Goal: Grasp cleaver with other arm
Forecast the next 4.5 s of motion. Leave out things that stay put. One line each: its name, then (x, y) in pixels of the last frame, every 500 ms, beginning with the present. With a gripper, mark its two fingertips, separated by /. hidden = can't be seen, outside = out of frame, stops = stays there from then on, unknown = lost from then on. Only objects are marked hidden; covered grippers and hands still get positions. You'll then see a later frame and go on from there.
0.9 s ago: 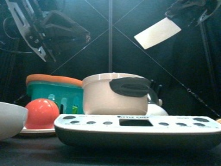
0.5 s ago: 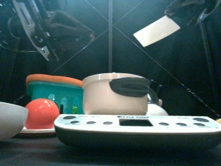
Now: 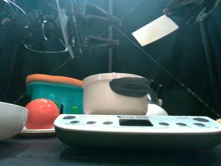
toy cleaver with cream blade and black handle: (158, 28) (157, 27) (158, 29) (159, 31) (157, 49) (151, 52) (150, 53) (150, 52) (151, 49) (153, 47)
left gripper: (121, 23)/(119, 43) (136, 27)/(130, 44) (140, 32)/(136, 40) (143, 36)/(142, 37) (142, 41)/(140, 41) (136, 43)/(135, 44) (134, 45)/(133, 45) (133, 43)/(132, 44) (134, 41)/(133, 42) (135, 38)/(134, 39)
right gripper: (164, 11)/(168, 15) (164, 10)/(167, 14) (164, 13)/(168, 17) (164, 16)/(168, 19) (172, 42)/(175, 46) (177, 51)/(176, 48) (181, 54)/(184, 52) (176, 45)/(178, 43) (175, 51)/(175, 44) (174, 58)/(171, 45)

